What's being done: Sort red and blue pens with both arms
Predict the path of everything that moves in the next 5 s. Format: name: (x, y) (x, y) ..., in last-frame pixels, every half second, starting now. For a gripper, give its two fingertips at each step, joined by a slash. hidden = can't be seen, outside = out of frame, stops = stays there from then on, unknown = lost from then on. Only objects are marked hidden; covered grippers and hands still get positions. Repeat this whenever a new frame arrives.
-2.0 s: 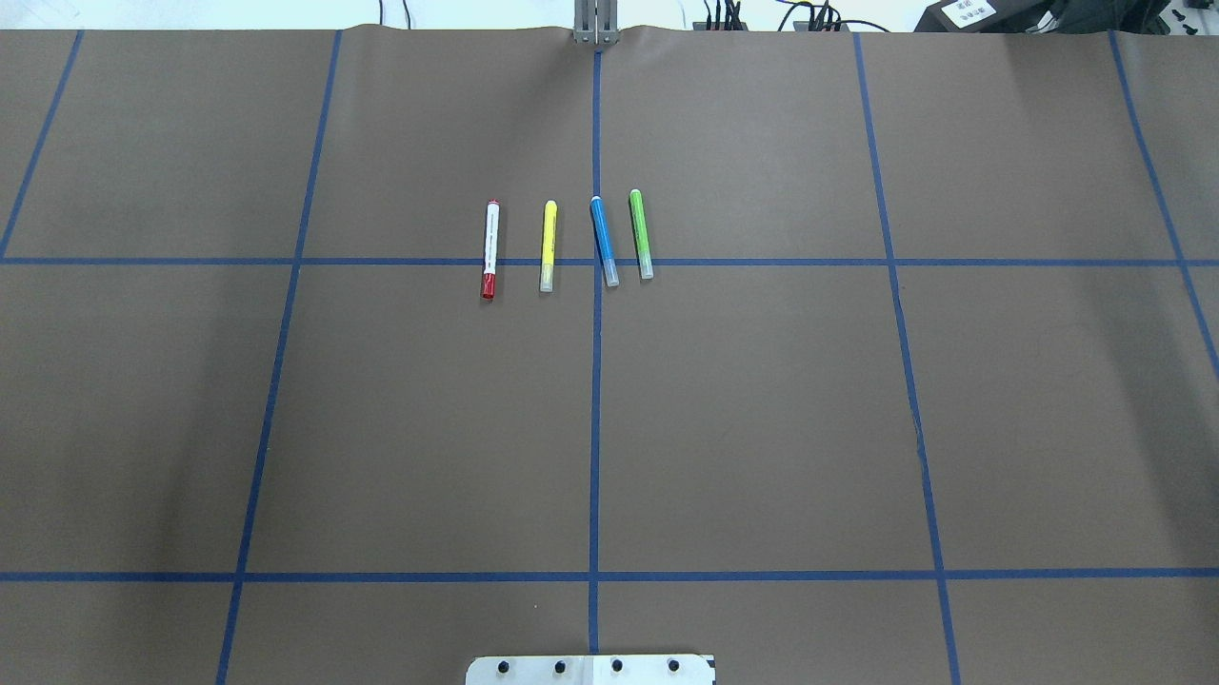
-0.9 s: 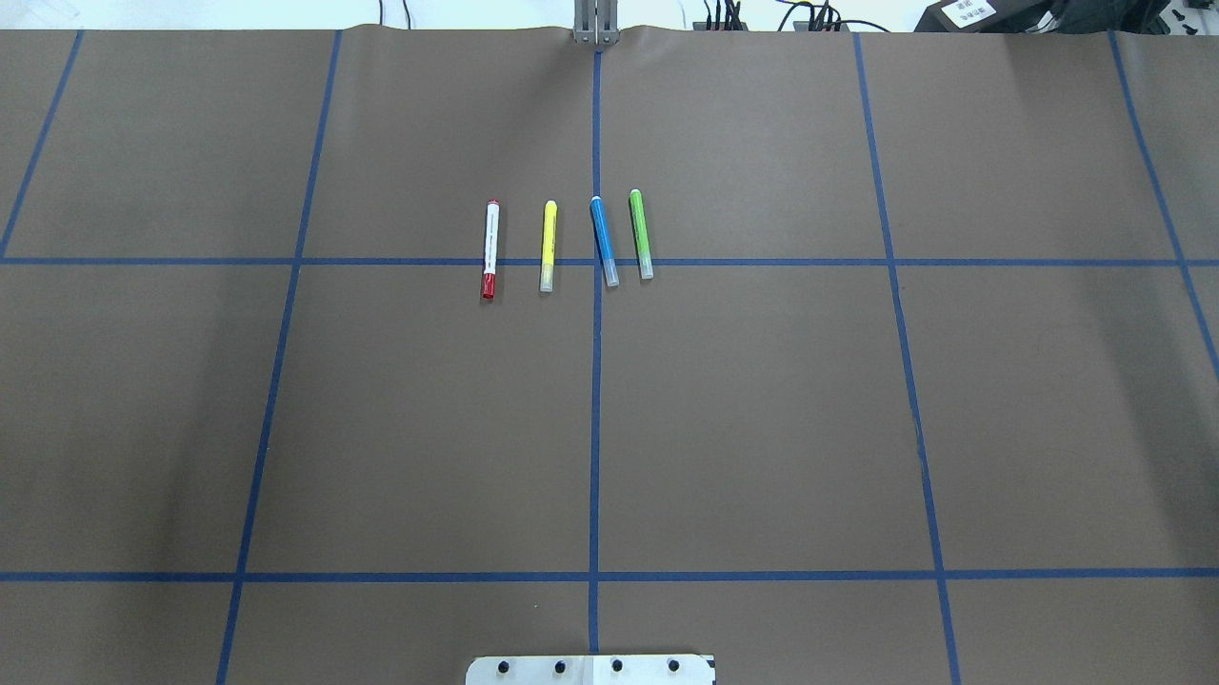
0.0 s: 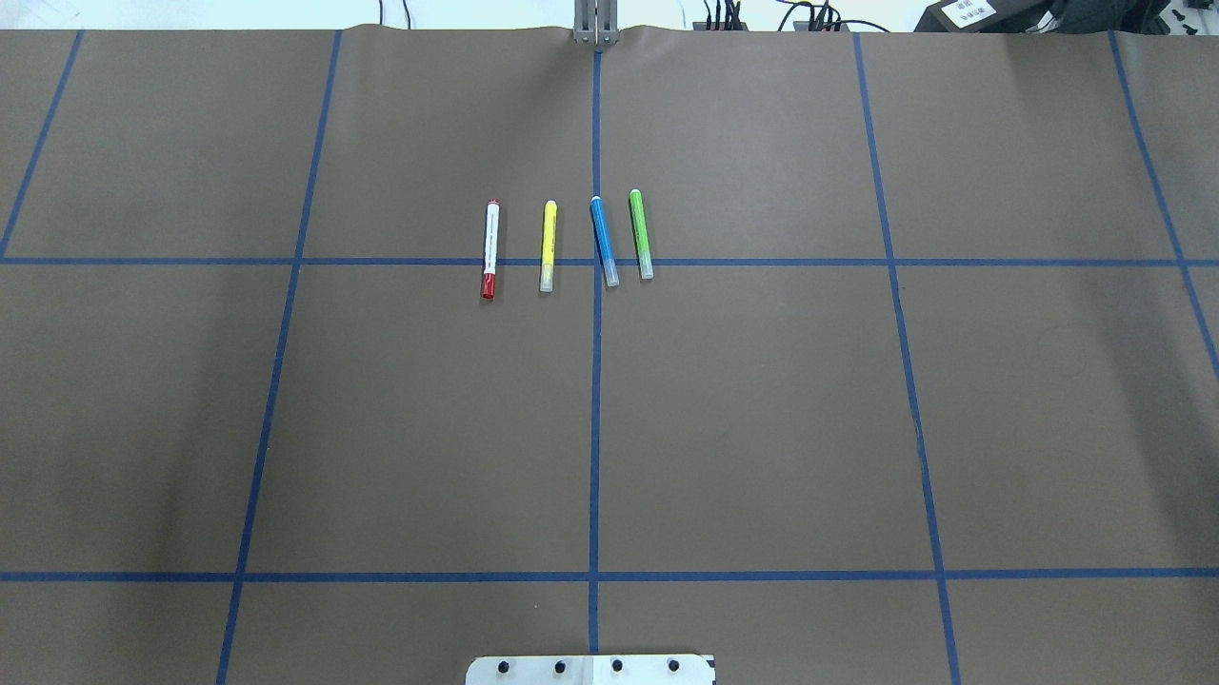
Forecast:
robot's left gripper: outside outside outside outside outside (91, 139)/(158, 164) (240, 136)/(308, 153) (364, 204)/(434, 213) (438, 245)/(503, 250) (460, 267)/(508, 271) (471, 278)/(504, 280)
robot's right gripper: outside outside outside outside (1188, 202)/outside (1104, 194)/(1175, 181) (977, 218)/(1043, 205) (873, 228)/(941, 217) (823, 232)/(893, 225) (809, 229)/(878, 221) (808, 229)/(877, 221)

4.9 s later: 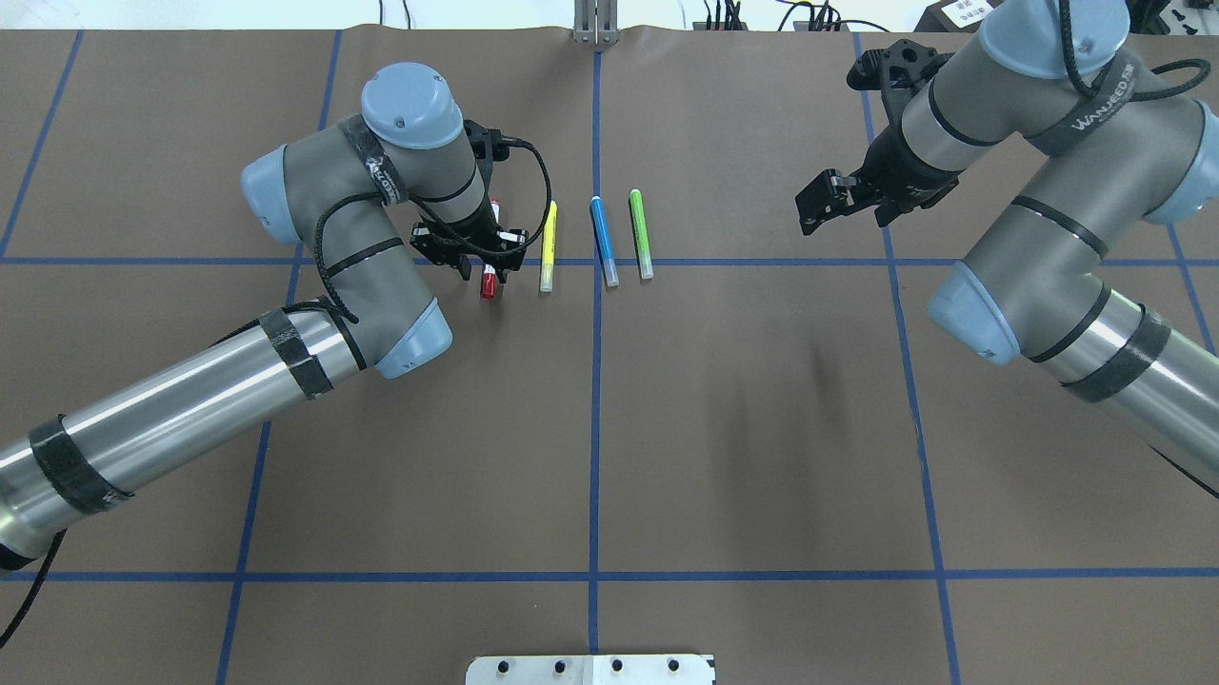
white pen with red cap: (490, 249) (491, 249) (495, 250) (489, 236) (469, 208) (449, 184) (439, 172) (415, 165) stops
robot's left gripper: (470, 277)/(505, 279) (474, 281)/(503, 283) (480, 288)/(503, 290) (488, 286)/(500, 287) (456, 247)/(468, 247) (441, 226)/(454, 226) (424, 214)/(437, 214) (405, 210)/(417, 210) stops
robot's right gripper: (808, 229)/(877, 221) (808, 229)/(877, 221) (808, 229)/(877, 221) (805, 227)/(875, 220) (766, 219)/(835, 211) (655, 208)/(725, 200) (584, 217)/(651, 212) (579, 239)/(642, 233) (588, 250)/(640, 245) (595, 267)/(638, 262) (595, 276)/(625, 272)

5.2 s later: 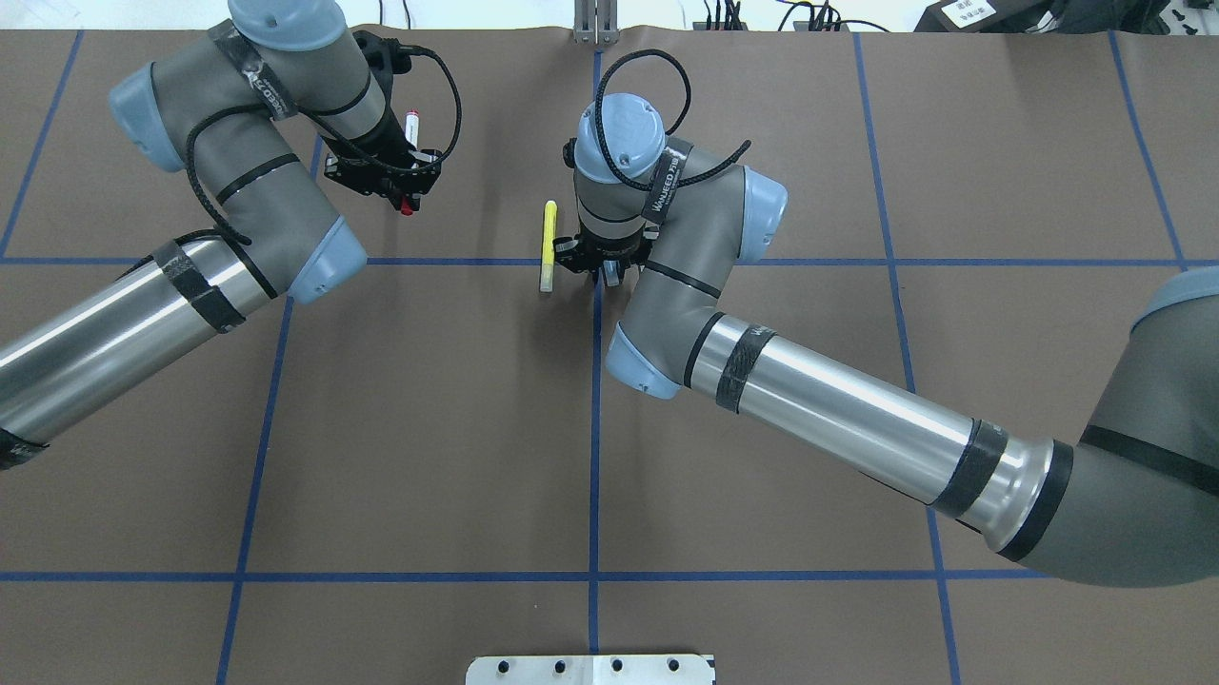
white pen with red cap: (409, 164) (408, 164) (388, 158) (289, 114) (217, 78) hidden hidden hidden hidden hidden hidden
blue pen: (608, 242) (606, 221) (623, 187) (739, 145) (919, 117) (1112, 100) hidden hidden hidden hidden hidden
robot's left gripper: (403, 208)/(415, 208) (403, 209)/(415, 209) (396, 208)/(409, 208) (296, 165)/(308, 164) (123, 92)/(138, 94) outside outside outside outside outside outside
robot's right gripper: (598, 276)/(622, 273) (603, 260)/(615, 259) (607, 229)/(620, 228) (725, 187)/(739, 186) (938, 147)/(951, 142) (1168, 127)/(1182, 118) outside outside outside outside outside

